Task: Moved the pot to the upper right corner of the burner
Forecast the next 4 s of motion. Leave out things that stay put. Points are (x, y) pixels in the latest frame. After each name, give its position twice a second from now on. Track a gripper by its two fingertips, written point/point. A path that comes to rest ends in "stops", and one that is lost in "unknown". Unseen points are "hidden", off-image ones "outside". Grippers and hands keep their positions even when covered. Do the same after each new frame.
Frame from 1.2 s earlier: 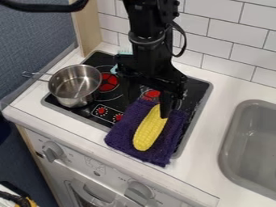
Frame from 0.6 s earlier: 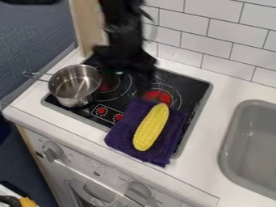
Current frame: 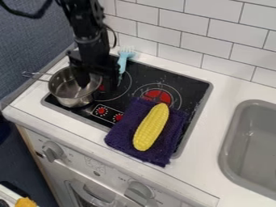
small steel pot: (75, 85) (73, 85) (71, 80) (76, 66) (132, 62) (180, 71) (178, 79) (179, 82) (181, 83)
black robot gripper: (83, 87)/(111, 92) (86, 95)/(106, 98) (88, 91)/(100, 94) (99, 78)/(104, 79) (153, 75)/(159, 76) (198, 85)/(204, 87) (194, 95)/(200, 99) (192, 78)/(210, 87) (171, 57)/(202, 70)

